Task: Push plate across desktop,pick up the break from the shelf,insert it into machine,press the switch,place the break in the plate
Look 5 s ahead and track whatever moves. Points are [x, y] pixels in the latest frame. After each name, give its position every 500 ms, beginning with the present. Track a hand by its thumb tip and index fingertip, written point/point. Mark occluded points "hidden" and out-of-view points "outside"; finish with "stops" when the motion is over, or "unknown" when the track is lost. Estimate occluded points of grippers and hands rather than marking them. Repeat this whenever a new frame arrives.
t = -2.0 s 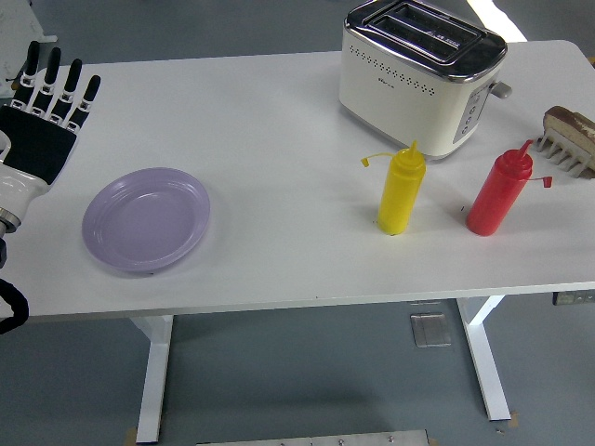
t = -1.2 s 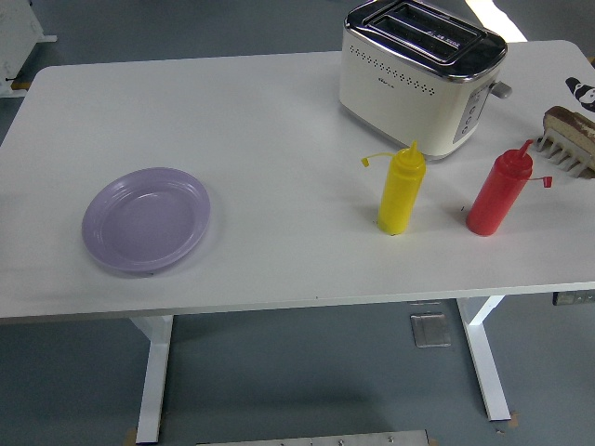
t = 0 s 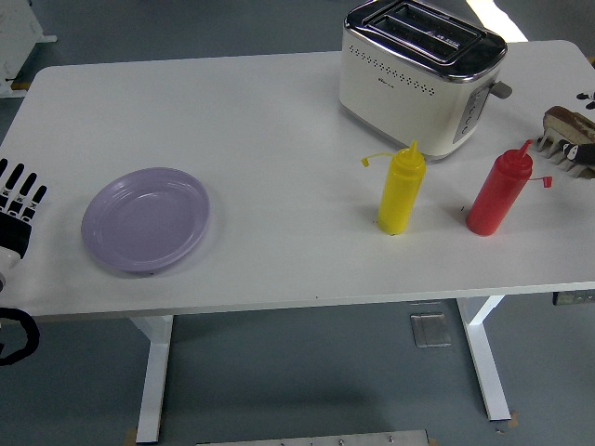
purple plate: [146, 219] [147, 220] [161, 223] [182, 227] [212, 230] [235, 236] [250, 240] [258, 243] stops
slice of bread: [573, 138] [573, 138] [575, 137] [575, 134] [573, 132] [570, 129] [571, 119] [572, 99] [572, 73] [564, 44] [535, 15]
left robot hand: [0, 164]/[4, 162] [18, 173]/[68, 173] [40, 170]/[90, 171] [66, 166]/[115, 169] [96, 157]/[144, 163] [122, 150]/[170, 157] [140, 150]/[188, 159] [152, 148]/[199, 158] [160, 143]/[207, 153] [154, 129]/[204, 139] [72, 115]/[129, 117]
right robot hand: [561, 143]/[578, 97] [563, 139]/[575, 105] [568, 135]/[575, 109] [573, 129]/[579, 105] [575, 124]/[581, 100] [579, 116]/[588, 94] [584, 104]/[591, 83] [590, 81]/[593, 61] [591, 52]/[593, 33] [589, 15]/[593, 0] [562, 0]/[564, 0]

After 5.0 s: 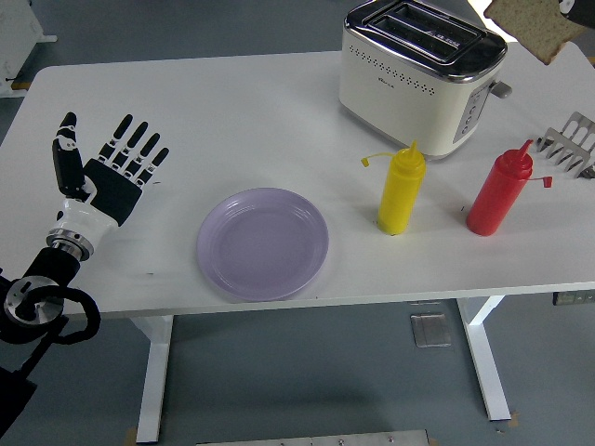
slice of bread: [535, 15] [474, 12] [435, 4] [422, 11] [425, 16] [420, 17] [415, 14] [418, 10] [421, 14] [424, 19] [425, 28]
left robot hand: [72, 115]/[129, 117] [20, 119]/[81, 117] [12, 117]/[75, 113] [13, 114]/[77, 110] [15, 115]/[79, 111] [18, 116]/[81, 112] [26, 120]/[88, 117] [35, 124]/[96, 122] stops
right robot hand: [562, 0]/[564, 0] [495, 0]/[497, 0] [446, 0]/[449, 0] [429, 0]/[433, 0] [426, 0]/[432, 0] [415, 0]/[425, 0] [408, 0]/[420, 0] [410, 0]/[422, 0] [415, 1]/[426, 0] [419, 4]/[429, 0] [421, 10]/[430, 0]

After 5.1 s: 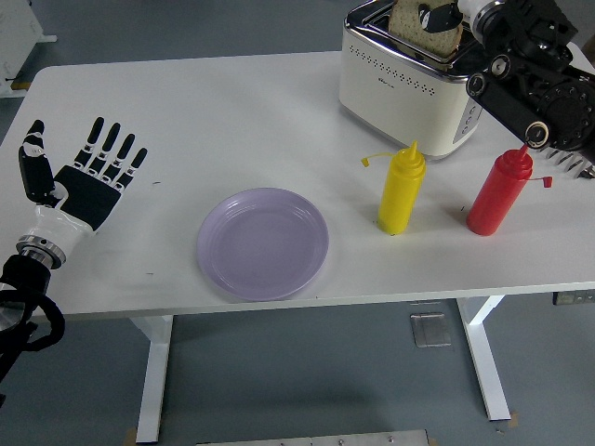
slice of bread: [425, 30] [417, 35] [412, 37] [414, 38] [412, 38] [412, 38] [412, 38] [411, 41] [410, 46] [408, 56] [408, 61]
gray toaster lever: hidden hidden hidden hidden [501, 90] [501, 90] [501, 90] [499, 94] [496, 100] [490, 113] [488, 121]
left robot hand: [38, 123]/[100, 120] [40, 124]/[102, 121] [41, 124]/[102, 121] [39, 123]/[100, 120] [36, 123]/[98, 118] [38, 122]/[100, 115] [41, 121]/[102, 114] [41, 119]/[102, 112] stops
right robot hand: [421, 11]/[430, 0] [417, 23]/[429, 2] [420, 19]/[433, 2] [464, 7]/[468, 0] [551, 9]/[546, 0] [554, 39]/[538, 25] [525, 77]/[509, 64] [518, 94]/[500, 82] [512, 106]/[493, 94] [502, 123]/[484, 109] [499, 134]/[482, 117]

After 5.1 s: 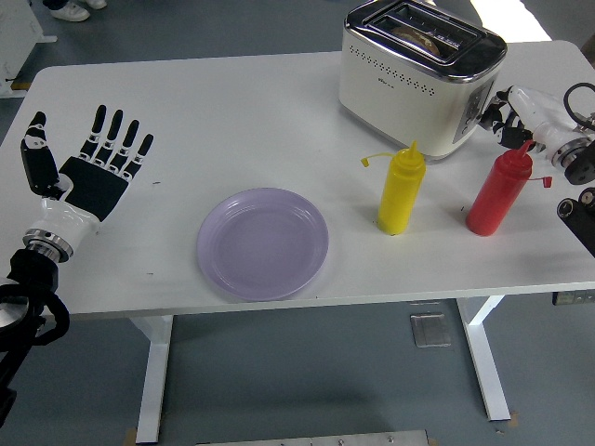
slice of bread: [408, 61] [410, 48] [412, 39] [412, 39] [412, 39] [412, 39] [412, 39] [412, 38] [414, 33] [419, 21] [430, 0]
gray toaster lever: [487, 122] [495, 103] [501, 91] [501, 90] [501, 90] [501, 90] hidden hidden hidden hidden [501, 90]
left robot hand: [40, 114]/[102, 108] [40, 117]/[102, 109] [40, 119]/[102, 112] [38, 121]/[100, 114] [38, 122]/[99, 116] [43, 126]/[104, 122] [46, 129]/[107, 125] [46, 130]/[107, 126] [46, 131]/[107, 127] [45, 131]/[105, 127] [41, 127]/[101, 123]
right robot hand: [498, 136]/[482, 118] [512, 119]/[493, 103] [523, 61]/[511, 46] [494, 9]/[493, 0] [435, 1]/[440, 0] [405, 4]/[417, 0] [394, 22]/[413, 2] [395, 34]/[416, 6] [403, 26]/[420, 4] [412, 11]/[425, 0] [423, 0]/[432, 0]

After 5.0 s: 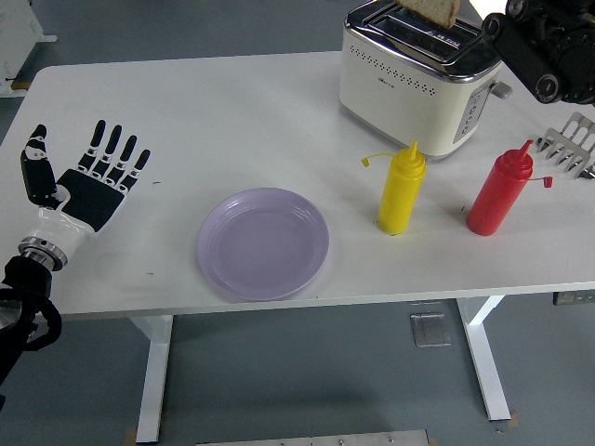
slice of bread: [430, 0] [409, 0] [352, 20] [285, 140] [242, 218] [225, 235] [233, 230] [244, 234] [257, 236] [265, 239] [267, 242]
left robot hand: [41, 127]/[101, 123] [38, 124]/[99, 119] [36, 125]/[98, 119] [38, 128]/[98, 122] [37, 132]/[97, 126] [33, 134]/[92, 127] [26, 134]/[86, 127] [24, 135]/[83, 127] [23, 135]/[81, 128] stops
right robot hand: [423, 0]/[432, 0] [407, 0]/[414, 0] [351, 0]/[352, 0] [277, 111]/[273, 85] [236, 186]/[235, 159] [220, 203]/[221, 176] [226, 203]/[226, 177] [237, 208]/[235, 184] [250, 211]/[246, 187] [258, 213]/[254, 190] [258, 215]/[254, 192]

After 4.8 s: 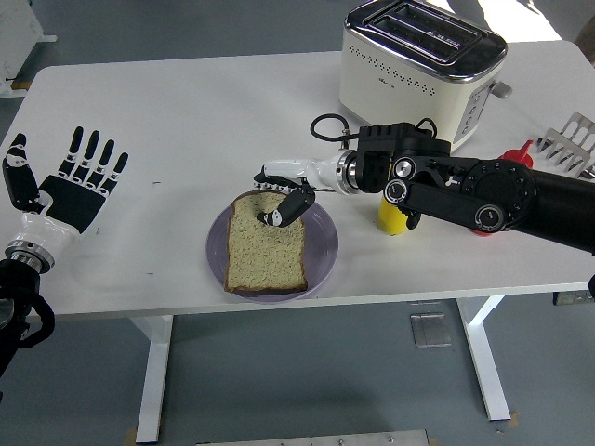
left robot hand: [20, 137]/[80, 129] [16, 136]/[74, 128] [14, 134]/[73, 126] [11, 132]/[71, 125] [3, 130]/[61, 121] [3, 122]/[63, 113] [6, 112]/[69, 101] [14, 100]/[78, 88] [26, 83]/[92, 68] [31, 72]/[97, 55] [30, 74]/[96, 56]
right robot hand: [258, 216]/[255, 192] [258, 214]/[254, 190] [260, 215]/[255, 190] [257, 221]/[250, 196] [259, 197]/[251, 178] [271, 165]/[260, 148] [330, 68]/[308, 54] [444, 5]/[401, 1] [548, 6]/[478, 22] [589, 23]/[500, 44] [593, 38]/[505, 53]

